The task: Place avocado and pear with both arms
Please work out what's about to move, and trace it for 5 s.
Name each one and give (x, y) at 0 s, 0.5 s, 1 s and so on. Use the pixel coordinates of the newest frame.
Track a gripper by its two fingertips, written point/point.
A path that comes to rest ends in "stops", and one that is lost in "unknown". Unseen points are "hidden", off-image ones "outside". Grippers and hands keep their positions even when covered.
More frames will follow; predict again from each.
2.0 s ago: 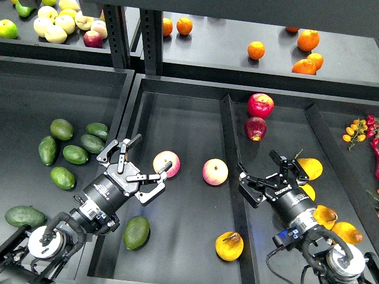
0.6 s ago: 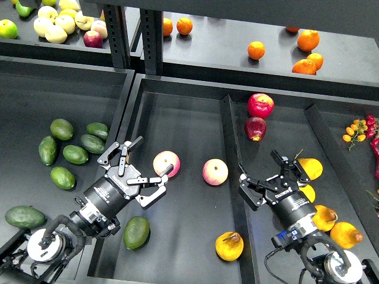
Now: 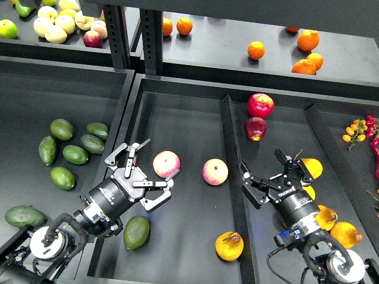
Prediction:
green avocado: (136, 233) (136, 233) (136, 233) (136, 233) (136, 233) (136, 233) (136, 233) (140, 235) (149, 228) (165, 191) (92, 153)
robot's left gripper: (158, 147)/(182, 176) (162, 130)/(170, 169) (179, 154)/(155, 181) (164, 207)/(131, 210) (159, 204)/(128, 202) (151, 216)/(120, 213) (149, 222)/(118, 219) (147, 229)/(125, 228) (145, 226)/(139, 226) (156, 169)/(150, 170) (83, 140)/(76, 143)
robot's right gripper: (274, 156)/(244, 167) (273, 141)/(243, 151) (283, 115)/(253, 123) (283, 110)/(254, 118) (283, 109)/(254, 117) (283, 109)/(254, 117) (283, 109)/(253, 117) (283, 111)/(253, 119) (282, 112)/(253, 121) (283, 108)/(253, 117) (282, 109)/(252, 118)

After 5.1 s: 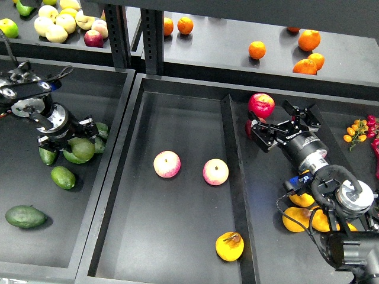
green avocado: (81, 147) (73, 158) (69, 168) (74, 171) (80, 175) stops
robot's left gripper: (72, 143)/(64, 146) (60, 153)/(51, 157) (71, 160)/(53, 167) (80, 163)/(55, 173) (96, 131)/(69, 145) (111, 77)/(100, 107) (141, 95)/(154, 129) (112, 152)/(138, 173) (105, 151)/(133, 169) (107, 155)/(135, 174) (108, 154)/(136, 174)
robot's right gripper: (281, 109)/(252, 118) (281, 112)/(251, 121) (281, 113)/(251, 121) (280, 113)/(251, 121) (280, 113)/(251, 122) (286, 116)/(255, 126) (306, 134)/(272, 144) (292, 132)/(259, 146) (249, 172)/(235, 206) (249, 215)/(248, 249) (244, 217)/(244, 249)

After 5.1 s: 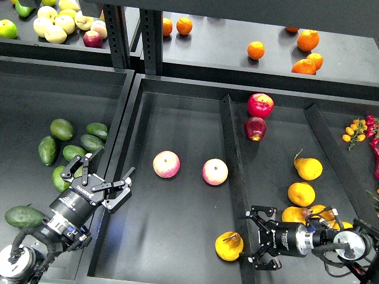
yellow pear: (229, 246) (228, 245) (225, 239) (216, 225) (249, 232) (286, 243) (306, 252) (312, 252) stops
robot's left gripper: (108, 154)/(136, 174) (109, 159)/(137, 178) (108, 161)/(136, 180) (108, 161)/(136, 181) (108, 162)/(136, 181) (109, 162)/(137, 182) (110, 162)/(137, 182) (110, 163)/(138, 182) (112, 165)/(139, 185) (114, 170)/(140, 189) (124, 180)/(150, 201)
robot's right gripper: (243, 217)/(242, 249) (235, 221)/(234, 247) (229, 230)/(229, 240) (220, 218)/(219, 222) (252, 192)/(251, 196) (295, 237)/(294, 243) (315, 243)/(313, 250) (321, 238)/(315, 257) (355, 209)/(344, 239) (314, 131)/(288, 151) (249, 133)/(224, 152)

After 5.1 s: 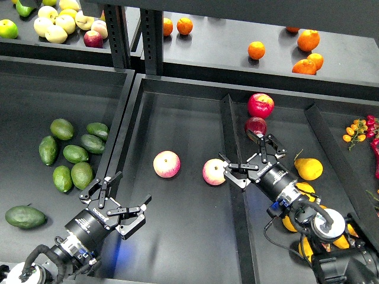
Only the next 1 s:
robot's left gripper: (125, 180)/(151, 201) (130, 170)/(154, 191) (139, 158)/(163, 180)
robot's right gripper: (248, 136)/(222, 154) (260, 160)/(231, 175) (278, 167)/(246, 178)

